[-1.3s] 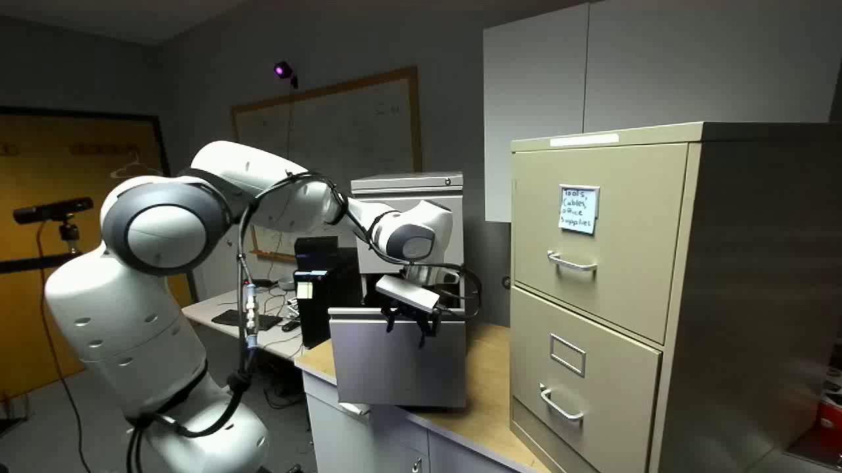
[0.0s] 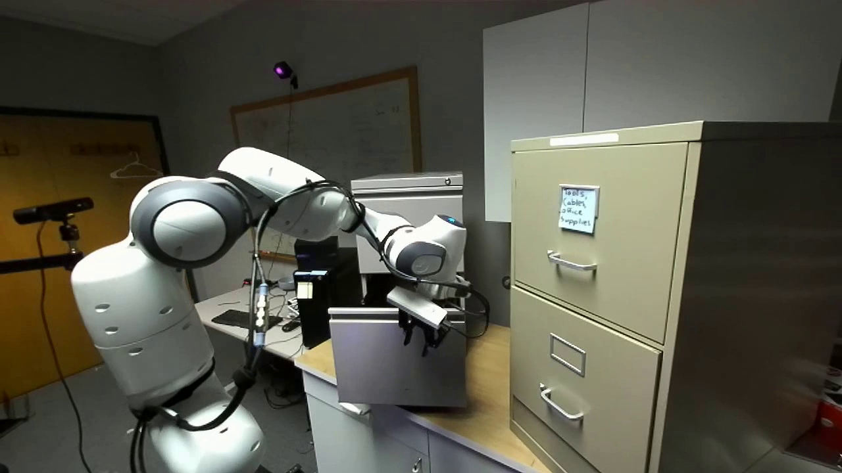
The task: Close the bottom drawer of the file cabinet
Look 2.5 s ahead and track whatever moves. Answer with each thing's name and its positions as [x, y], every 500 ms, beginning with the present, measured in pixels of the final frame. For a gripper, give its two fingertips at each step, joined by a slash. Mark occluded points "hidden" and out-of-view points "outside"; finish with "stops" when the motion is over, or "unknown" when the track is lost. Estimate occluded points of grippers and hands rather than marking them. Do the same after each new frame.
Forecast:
gray file cabinet drawer: [399, 352] [400, 347] [403, 339] [408, 327] [412, 319] [413, 314]
gripper: [425, 356]/[407, 345] [423, 335]/[422, 334] [431, 314]/[431, 314] [434, 296]/[434, 296] [436, 289]/[436, 288] [437, 284]/[437, 284]

